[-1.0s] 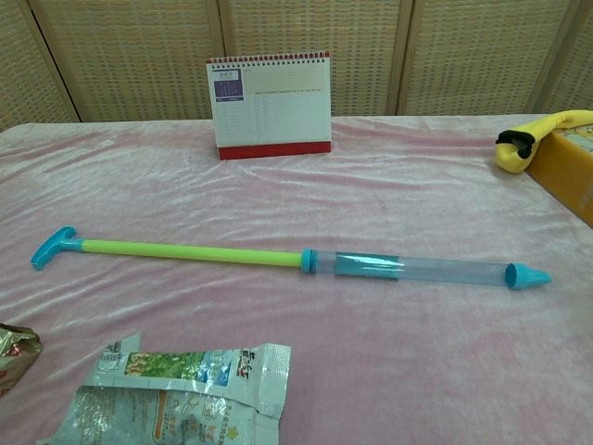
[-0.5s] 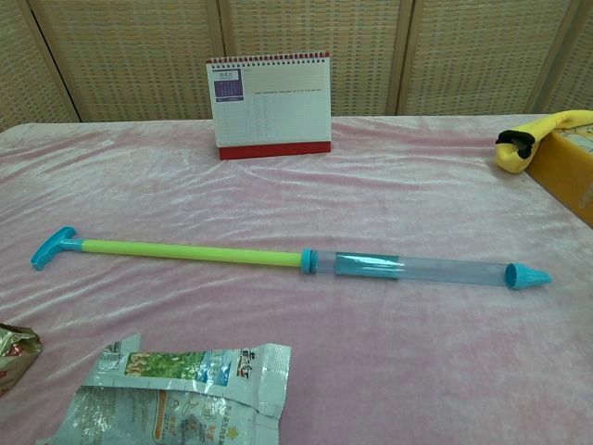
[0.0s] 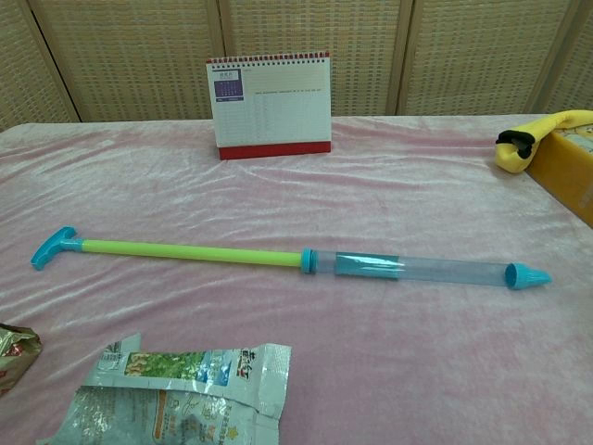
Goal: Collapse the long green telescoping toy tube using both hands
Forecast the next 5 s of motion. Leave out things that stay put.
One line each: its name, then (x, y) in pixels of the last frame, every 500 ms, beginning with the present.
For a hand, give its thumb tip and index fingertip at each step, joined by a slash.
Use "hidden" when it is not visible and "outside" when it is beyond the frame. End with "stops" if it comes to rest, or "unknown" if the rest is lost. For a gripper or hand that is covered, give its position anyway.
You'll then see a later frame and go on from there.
green and blue telescoping toy tube: (292, 260) (292, 260) (292, 260) (292, 260) (292, 260) (291, 258) (293, 242) (296, 207) (300, 197) (304, 198) (311, 200)
left robot hand: outside outside (57, 234)/(72, 207) (73, 247)/(86, 223) (84, 255)/(95, 234) (87, 251)/(93, 239) (83, 217)/(88, 204) (70, 173)/(75, 160) (59, 151)/(64, 136) (60, 145)/(65, 130) (64, 146)/(69, 131)
right robot hand: outside outside outside outside outside outside outside outside outside (591, 273)/(586, 208) (591, 286)/(575, 223)

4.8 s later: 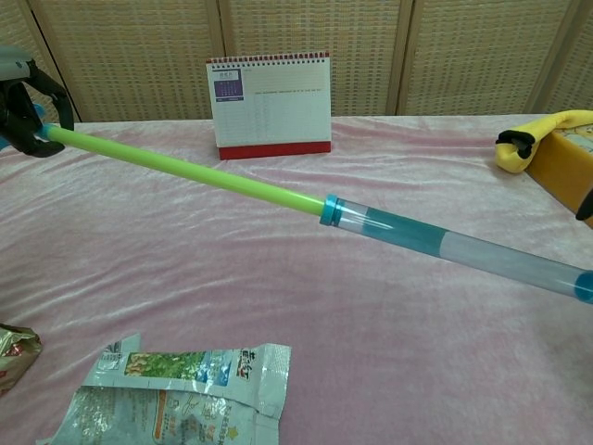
green and blue telescoping toy tube: (309, 204) (312, 195) (306, 193) (300, 191) (291, 189) (275, 198) (266, 212) (260, 223) (259, 226) (261, 263) (261, 273)
left robot hand: (63, 146)/(68, 132) (66, 145)/(70, 130) (58, 140)/(63, 124) (66, 152)/(71, 137) (77, 166)/(82, 150) (107, 188)/(112, 172) (127, 208)/(133, 192) (134, 216)/(138, 200) (134, 218)/(140, 202) (89, 239)/(117, 167) (16, 218)/(30, 123)
right robot hand: (591, 282)/(579, 218) (591, 291)/(569, 232) (577, 291)/(567, 252) (559, 271)/(552, 236) (532, 251)/(528, 219) (473, 243)/(469, 212) (433, 250)/(430, 217) (413, 266)/(410, 232) (411, 271)/(405, 236) (455, 275)/(426, 182) (562, 301)/(521, 170)

